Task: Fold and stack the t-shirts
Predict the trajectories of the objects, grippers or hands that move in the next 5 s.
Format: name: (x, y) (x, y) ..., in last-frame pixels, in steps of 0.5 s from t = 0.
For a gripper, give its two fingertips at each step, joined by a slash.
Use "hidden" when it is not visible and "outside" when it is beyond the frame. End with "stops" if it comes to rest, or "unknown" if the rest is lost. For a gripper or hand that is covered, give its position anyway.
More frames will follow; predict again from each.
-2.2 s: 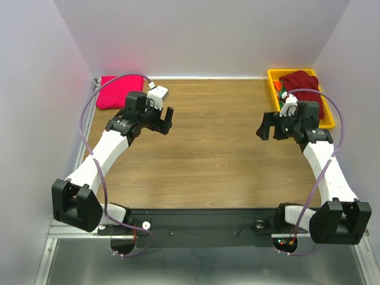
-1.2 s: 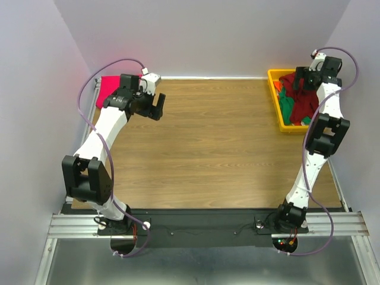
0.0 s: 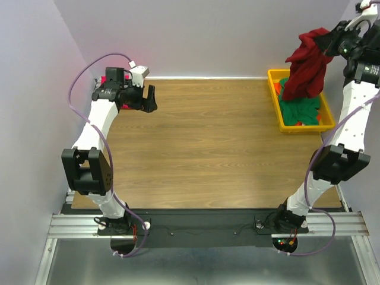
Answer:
dark red t-shirt: (307, 65) (256, 97) (202, 132) (202, 132) (202, 132) (202, 132) (202, 131) (202, 131) (202, 131) (203, 131) (210, 126)
robot's left gripper: (141, 102)/(156, 107) (131, 96)/(147, 102) (146, 112)/(159, 122) (160, 133)/(168, 141) (158, 144)/(166, 153) (163, 146)/(169, 156) (168, 150)/(173, 158) (165, 141)/(165, 141) (166, 141)/(166, 141) (166, 141)/(166, 141) (155, 124)/(155, 124)
robot's right gripper: (316, 37)/(316, 37) (258, 53)/(258, 53) (247, 105)/(260, 105) (238, 139)/(246, 139) (230, 135)/(238, 136) (226, 131)/(236, 133) (236, 132)/(236, 132) (248, 113)/(248, 113) (227, 126)/(239, 125) (233, 130)/(235, 130) (254, 108)/(254, 108)

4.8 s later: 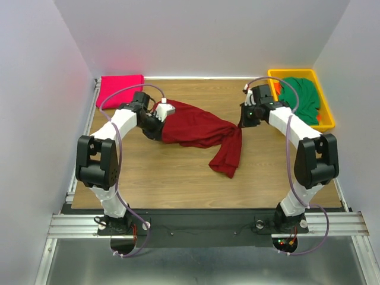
dark red t-shirt: (204, 131) (218, 121) (218, 123) (209, 128) (204, 129) stops
robot's left gripper: (161, 139)/(161, 139) (152, 104)/(152, 104) (147, 107)/(147, 107) (145, 124)/(145, 124) (147, 122)/(147, 122) (148, 125)/(148, 125) stops
robot's right gripper: (240, 126)/(240, 126) (265, 91)/(265, 91) (271, 84)/(271, 84) (260, 105)/(260, 105) (246, 107)/(246, 107) (227, 113)/(234, 107) (248, 127)/(250, 125) (245, 139)/(249, 135) (242, 143)/(247, 138) (244, 135)/(247, 133) (242, 137)/(247, 133)

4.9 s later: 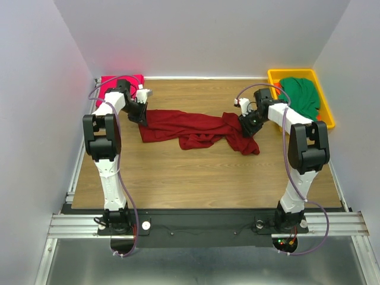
dark red t-shirt: (202, 130) (202, 130) (201, 130) (201, 130) (201, 131) (201, 131) (201, 131) (201, 119) (204, 98) (214, 78) (231, 107)
robot's left gripper: (146, 125)/(146, 125) (146, 126)/(146, 126) (145, 123)/(146, 123) (145, 123)/(149, 124) (153, 134)/(159, 135) (157, 134)/(162, 135) (160, 134)/(162, 134) (146, 97)/(146, 97) (133, 62)/(133, 62) (119, 51)/(119, 51) (97, 68)/(97, 68)
robot's right gripper: (243, 136)/(247, 133) (244, 137)/(245, 136) (247, 129)/(247, 129) (249, 124)/(249, 124) (249, 124)/(249, 124) (249, 124)/(249, 124) (249, 124)/(249, 124) (270, 91)/(270, 91) (291, 40)/(291, 40) outside outside

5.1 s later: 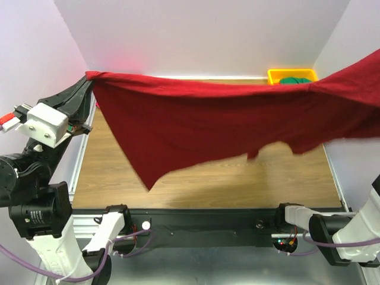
dark red t-shirt: (234, 115) (215, 160) (206, 160) (205, 151) (204, 153) (204, 161) stops
robot's left gripper: (94, 69)/(94, 69) (126, 104)/(126, 104) (140, 114)/(140, 114) (141, 100)/(141, 100) (133, 106)/(133, 106) (131, 130)/(131, 130) (130, 137)/(132, 138) (129, 125)/(133, 128) (131, 122)/(136, 123) (134, 137)/(141, 137) (132, 147)/(138, 147)
robot's right gripper: outside (300, 39)/(300, 39) (258, 79)/(258, 79) (259, 65)/(259, 65) (269, 76)/(269, 76) (265, 121)/(265, 121) (255, 152)/(256, 148) (252, 135)/(258, 131) (256, 129)/(265, 129) (254, 127)/(262, 127) (253, 127)/(260, 128)

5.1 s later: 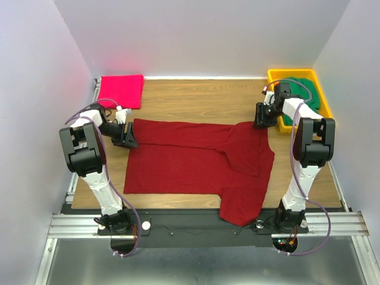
dark red t-shirt: (204, 162) (204, 162) (205, 161) (208, 159) (209, 158) (208, 158) (208, 158) (208, 158) (208, 158) (198, 152) (198, 151)
robot's left gripper: (131, 147)/(138, 147) (131, 148)/(138, 148) (131, 148)/(138, 147) (136, 146)/(143, 146) (141, 146)/(148, 145) (140, 146)/(146, 144) (133, 129)/(140, 129) (135, 109)/(143, 111) (143, 116)/(143, 116) (133, 113)/(133, 113) (125, 104)/(131, 105)
robot's right gripper: (254, 127)/(261, 128) (255, 128)/(261, 128) (262, 122)/(262, 122) (263, 122)/(263, 122) (264, 122)/(264, 122) (270, 116)/(270, 116) (266, 121)/(266, 121) (264, 121)/(264, 121) (264, 121)/(264, 121) (255, 114)/(255, 114) (253, 114)/(262, 113)

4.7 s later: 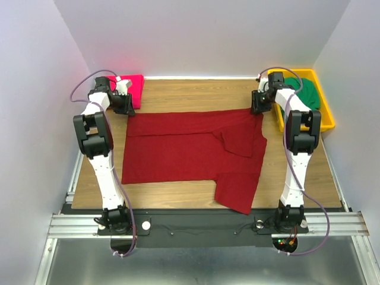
robot's left gripper: (130, 114)/(135, 114) (124, 94)/(130, 97) (141, 123)/(147, 125) (139, 122)/(146, 125) (139, 124)/(145, 126) (139, 124)/(145, 126) (138, 124)/(145, 126) (137, 124)/(144, 126) stops
robot's right gripper: (251, 113)/(257, 112) (257, 111)/(263, 110) (221, 144)/(223, 140) (221, 149)/(225, 143) (230, 144)/(234, 137) (233, 142)/(236, 136) (228, 139)/(230, 135) (228, 146)/(230, 141) (230, 143)/(230, 143) (224, 140)/(224, 140) (216, 148)/(218, 144)

